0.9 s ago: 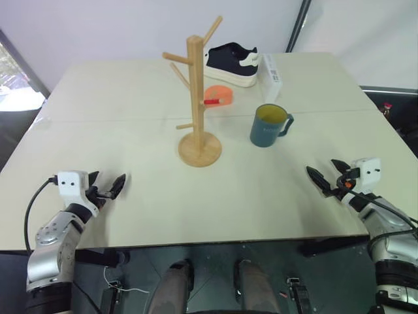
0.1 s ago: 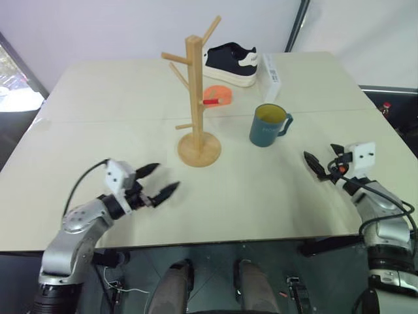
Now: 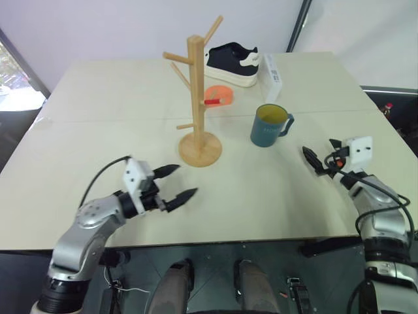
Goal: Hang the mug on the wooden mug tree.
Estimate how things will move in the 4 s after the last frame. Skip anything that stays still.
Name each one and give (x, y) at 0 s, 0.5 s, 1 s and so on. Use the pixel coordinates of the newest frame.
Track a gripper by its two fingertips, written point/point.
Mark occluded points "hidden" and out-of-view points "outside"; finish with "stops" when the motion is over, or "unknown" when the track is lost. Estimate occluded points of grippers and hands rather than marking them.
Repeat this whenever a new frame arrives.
teal mug with yellow interior: (269, 125) (269, 125) (269, 125) (252, 127) (235, 129) (221, 128) (213, 124) (208, 125) (210, 128)
left gripper: (180, 166)/(198, 188) (211, 160)/(229, 186) (207, 161)/(225, 187) (188, 154)/(207, 178) (168, 147)/(188, 169) (153, 140)/(173, 161) (154, 138)/(174, 159) (155, 136)/(175, 158) (152, 135)/(173, 156)
right gripper: (302, 147)/(329, 139) (285, 135)/(310, 127) (276, 131)/(299, 122) (260, 123)/(276, 116) (245, 115)/(252, 110) (231, 105)/(232, 102) (224, 102)/(224, 98) (222, 105)/(225, 92) (234, 102)/(242, 81)

